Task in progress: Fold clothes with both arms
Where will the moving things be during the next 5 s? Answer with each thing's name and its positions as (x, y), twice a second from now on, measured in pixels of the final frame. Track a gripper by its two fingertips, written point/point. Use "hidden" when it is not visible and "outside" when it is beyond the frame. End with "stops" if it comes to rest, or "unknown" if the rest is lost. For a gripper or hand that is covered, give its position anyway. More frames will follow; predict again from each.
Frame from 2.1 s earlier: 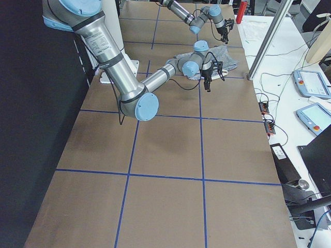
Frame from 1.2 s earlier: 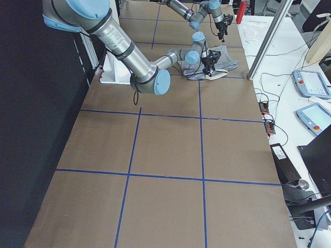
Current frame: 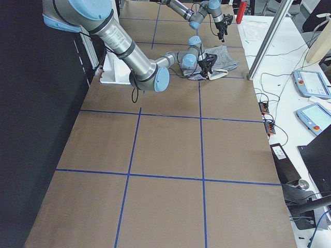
striped shirt with white collar: (208, 63) (208, 63) (208, 63) (207, 64) (202, 68) (198, 73) stops
robot's right gripper: (211, 74)/(208, 79) (210, 75)/(208, 80) (209, 77)/(209, 78) (205, 76)/(205, 76) (191, 83)/(191, 84) (186, 81)/(185, 87) (178, 71)/(178, 79) (171, 69)/(173, 75) (169, 72)/(172, 75) (168, 73)/(170, 75) (168, 73)/(169, 75)

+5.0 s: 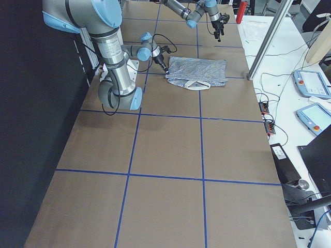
robot's right gripper: (167, 73)/(169, 75) (169, 74)/(169, 74) (169, 77)/(169, 77) (166, 81)/(166, 81) (164, 79)/(165, 82) (171, 75)/(172, 81) (173, 76)/(175, 82) (171, 80)/(174, 85) (173, 81)/(176, 86) (175, 85)/(178, 90) (177, 86)/(181, 92)

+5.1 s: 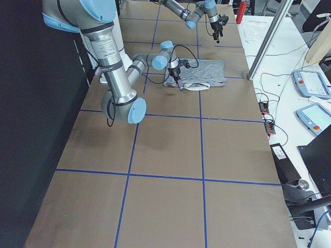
robot's right gripper: (179, 85)/(182, 91) (186, 74)/(189, 80) (188, 74)/(191, 79) (188, 77)/(191, 82) (188, 79)/(190, 84) (189, 82)/(192, 86) (192, 88)/(195, 92) (193, 81)/(196, 86) (199, 72)/(201, 78) (200, 76)/(202, 82) (201, 81)/(204, 86)

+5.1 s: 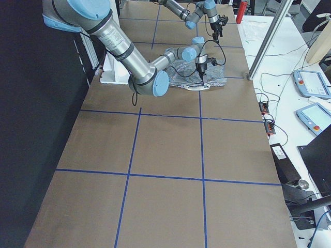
robot's left gripper: (221, 38)/(218, 44) (221, 38)/(218, 44) (214, 41)/(212, 45) (192, 45)/(190, 46) (173, 50)/(174, 51) (171, 57)/(172, 57) (171, 58)/(172, 59) (171, 58)/(172, 59) (170, 59)/(171, 60) stops
robot's right gripper: (202, 83)/(205, 88) (207, 91)/(211, 95) (200, 76)/(203, 84) (183, 62)/(181, 72) (175, 58)/(170, 69) stops

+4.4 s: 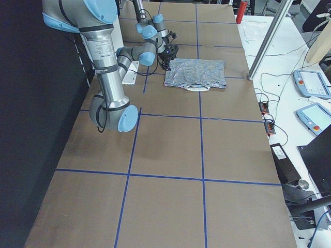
robot's right gripper: (175, 59)/(170, 70) (175, 59)/(170, 70) (175, 59)/(170, 70) (170, 63)/(164, 71) (166, 71)/(161, 77) (168, 72)/(163, 78) (171, 72)/(166, 77) (172, 75)/(167, 80) (172, 78)/(167, 83) stops

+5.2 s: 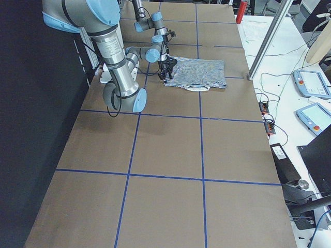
striped shirt with white collar: (195, 73) (196, 73) (196, 73) (189, 71) (184, 70) (189, 71) (190, 72) stops
robot's left gripper: (169, 60)/(169, 60) (169, 60)/(169, 60) (168, 59)/(168, 59) (163, 49)/(163, 49) (162, 47)/(162, 47) (175, 46)/(175, 46) (189, 49)/(189, 49) (197, 55)/(197, 55) (199, 58)/(199, 58) (199, 57)/(200, 58) (204, 45)/(202, 50)
robot's right gripper: (171, 79)/(166, 83) (169, 81)/(168, 82) (170, 78)/(169, 79) (166, 70)/(166, 71) (163, 66)/(162, 66) (181, 64)/(181, 64) (196, 70)/(196, 71) (198, 75)/(198, 75) (199, 76)/(198, 76) (201, 74)/(198, 77) (199, 66)/(196, 74)

